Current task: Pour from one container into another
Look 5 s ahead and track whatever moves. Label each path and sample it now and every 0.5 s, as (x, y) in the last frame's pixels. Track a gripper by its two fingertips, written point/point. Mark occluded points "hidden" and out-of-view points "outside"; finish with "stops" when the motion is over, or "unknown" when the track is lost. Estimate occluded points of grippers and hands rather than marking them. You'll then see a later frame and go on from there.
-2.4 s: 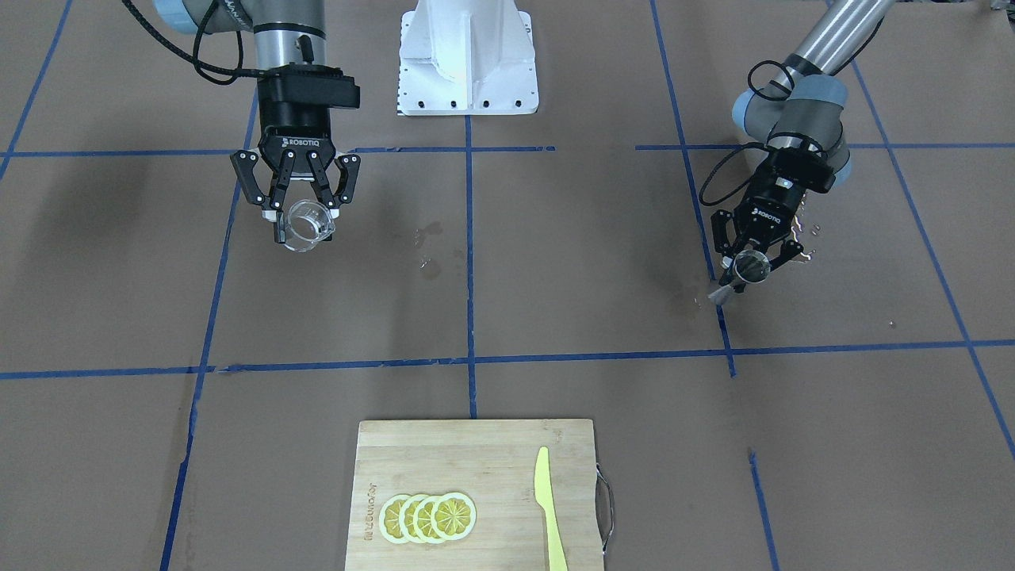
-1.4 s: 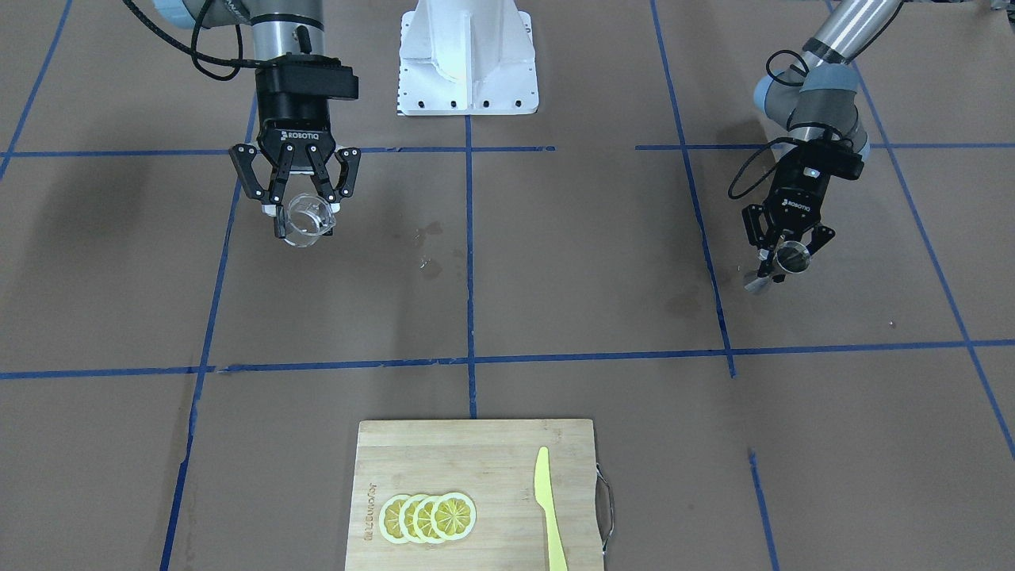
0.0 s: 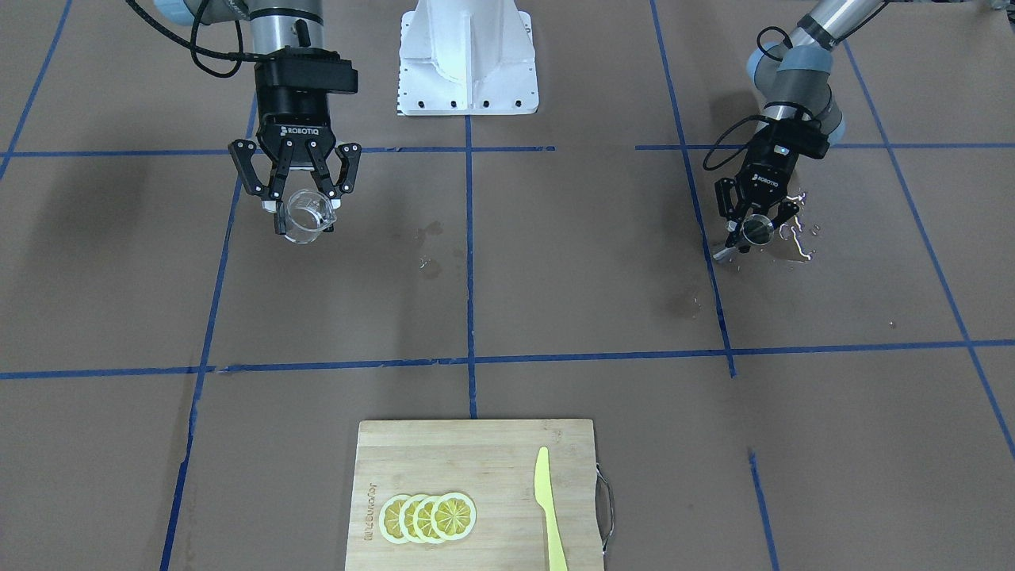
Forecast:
robot's left gripper: (741, 253)/(730, 249) (743, 253)/(731, 249) (739, 252)/(728, 247) (736, 250)/(725, 245) (734, 249)/(723, 245) (734, 248)/(723, 244) (732, 246)/(720, 242) (736, 246)/(712, 237) (740, 245)/(707, 232) (763, 225)/(715, 203) (787, 199)/(740, 175)

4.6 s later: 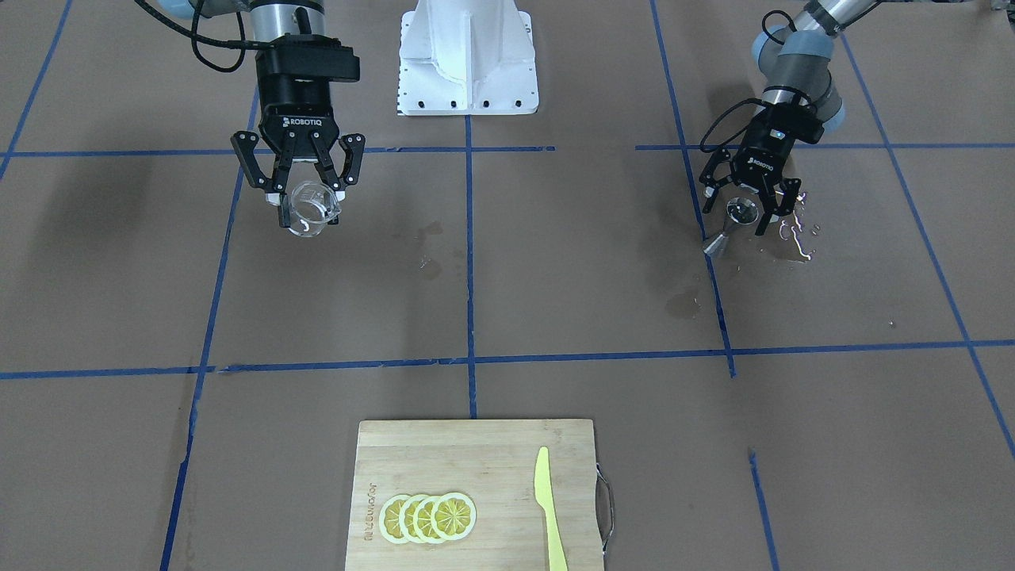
clear glass cup: (311, 209) (292, 211) (265, 217) (215, 234) (194, 243) (195, 245) stops
robot's left gripper: (765, 221)/(717, 199) (794, 196)/(747, 172) (869, 203)/(819, 180) (970, 253)/(910, 236) outside/(964, 264) outside/(992, 267) outside/(993, 267) outside/(994, 266) outside/(994, 263) stops
robot's right gripper: (327, 234)/(285, 237) (319, 233)/(277, 236) (289, 239)/(246, 240) (229, 252)/(187, 253) (205, 271)/(167, 273) (210, 265)/(176, 267) (219, 262)/(187, 264) (218, 266)/(187, 268) (219, 266)/(186, 268) (225, 262)/(180, 264) (222, 231)/(166, 239)

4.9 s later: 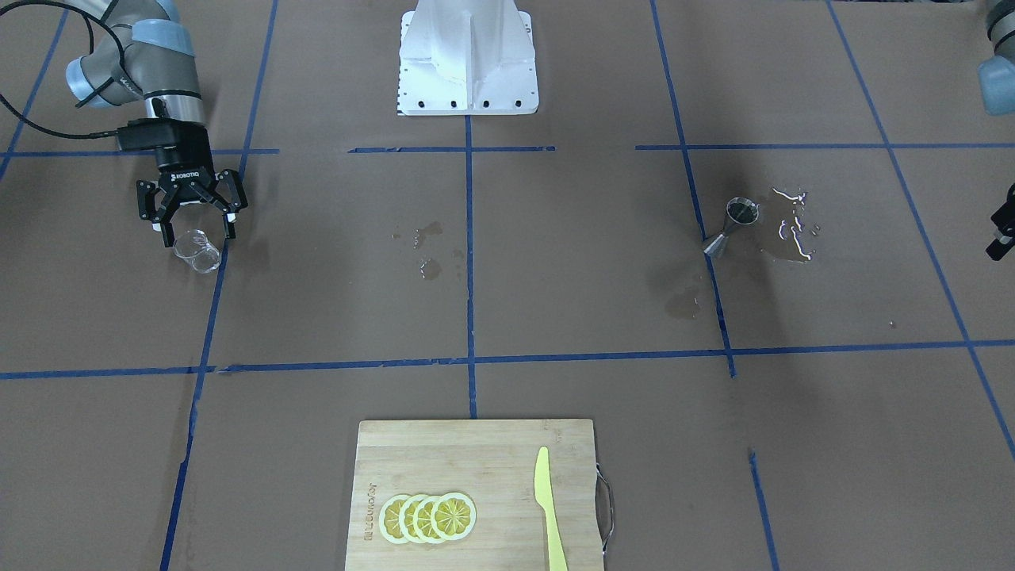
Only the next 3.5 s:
robot's left gripper: outside/(994, 258) outside/(993, 259) outside/(991, 264) outside outside outside stops
robot's right gripper: (229, 246)/(173, 252) (193, 195)/(137, 207) (58, 204)/outside outside outside outside outside outside

